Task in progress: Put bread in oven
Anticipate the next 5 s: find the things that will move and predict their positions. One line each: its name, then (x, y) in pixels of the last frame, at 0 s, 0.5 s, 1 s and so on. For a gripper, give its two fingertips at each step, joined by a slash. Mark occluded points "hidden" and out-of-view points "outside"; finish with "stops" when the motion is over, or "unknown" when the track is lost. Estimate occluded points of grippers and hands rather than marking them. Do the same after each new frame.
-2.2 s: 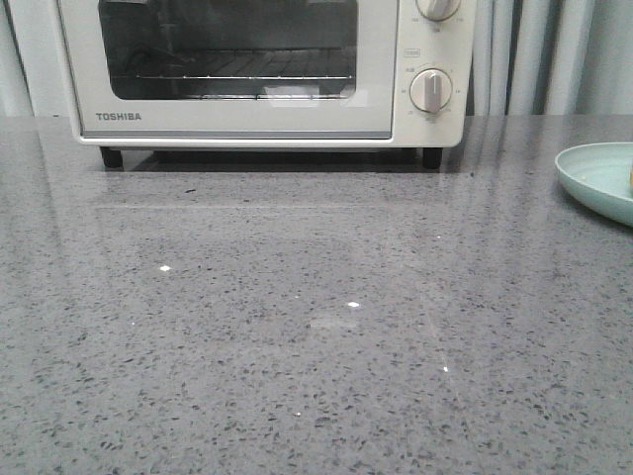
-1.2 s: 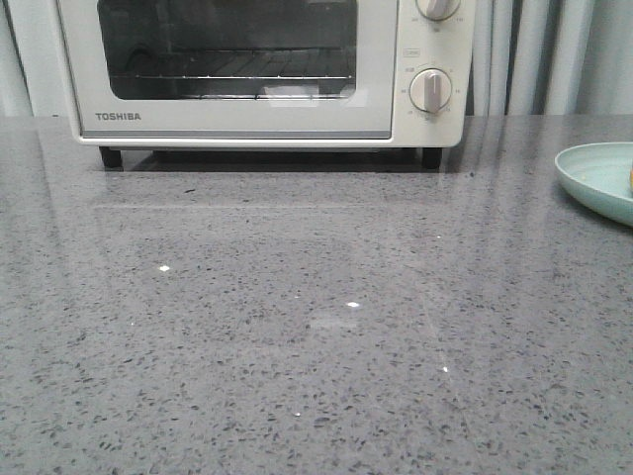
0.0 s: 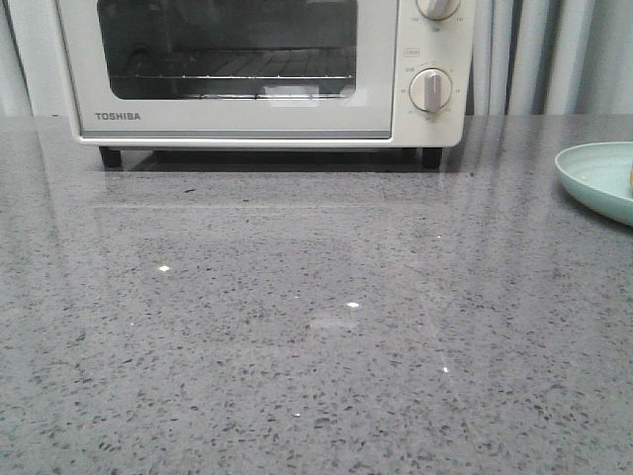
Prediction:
toaster oven door with glass window: (231, 67) (231, 67) (231, 67) (231, 67) (231, 67) (231, 67) (230, 68) (217, 124) (211, 167) (212, 174) (212, 174)

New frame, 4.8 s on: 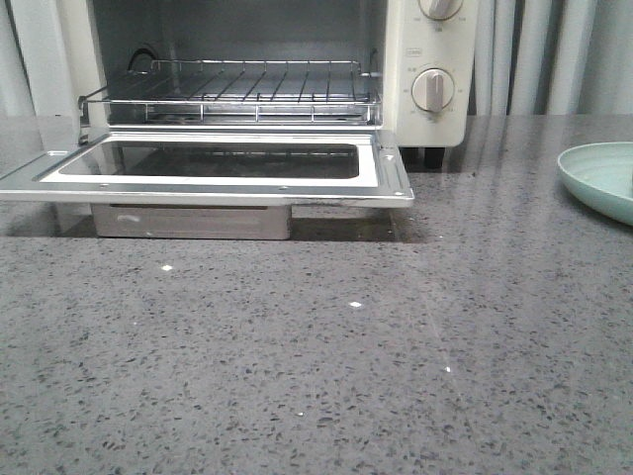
golden croissant bread: (631, 179) (631, 179) (631, 179) hidden (631, 170) (605, 99) (571, 10) (401, 21) (306, 40) (276, 51) (266, 57)
right gripper: outside outside outside outside outside outside outside outside (267, 33)/(253, 36) (258, 38)/(243, 42) (253, 35)/(226, 53)

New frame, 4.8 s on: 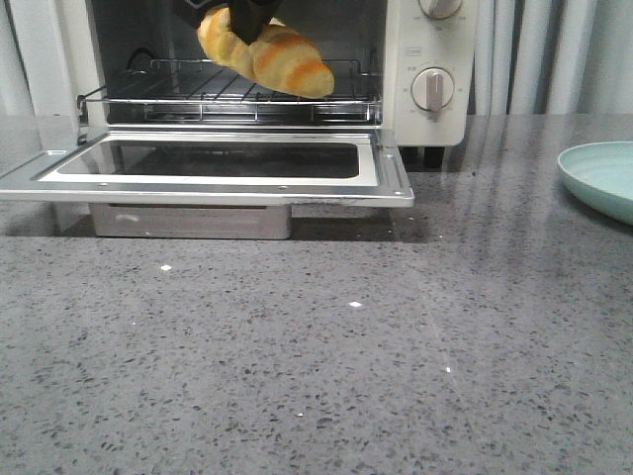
right gripper: (248, 44)/(233, 47) (261, 22)/(214, 61) (254, 10)/(201, 41) (242, 0)/(190, 13) outside outside outside outside outside outside outside

